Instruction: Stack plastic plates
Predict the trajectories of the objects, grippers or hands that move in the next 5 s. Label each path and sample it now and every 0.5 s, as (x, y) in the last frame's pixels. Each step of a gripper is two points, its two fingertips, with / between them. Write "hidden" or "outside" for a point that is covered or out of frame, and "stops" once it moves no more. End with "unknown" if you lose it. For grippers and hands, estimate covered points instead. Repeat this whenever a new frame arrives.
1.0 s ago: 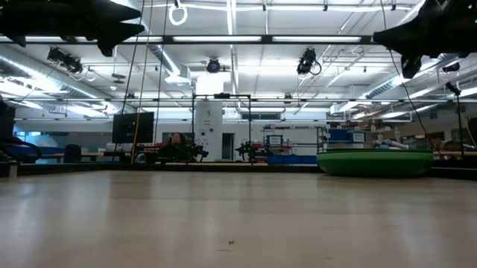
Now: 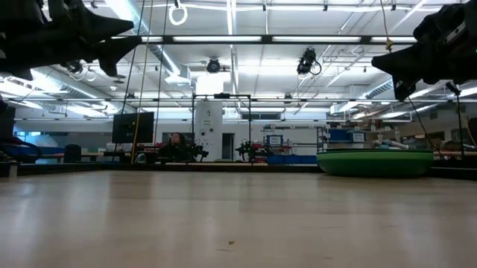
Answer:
robot's left gripper: (142, 40)/(134, 26) (142, 56)/(138, 44) (137, 52)/(133, 42) (132, 63)/(132, 63) (134, 55)/(134, 55) (131, 64)/(131, 64) (115, 53)/(113, 51) stops

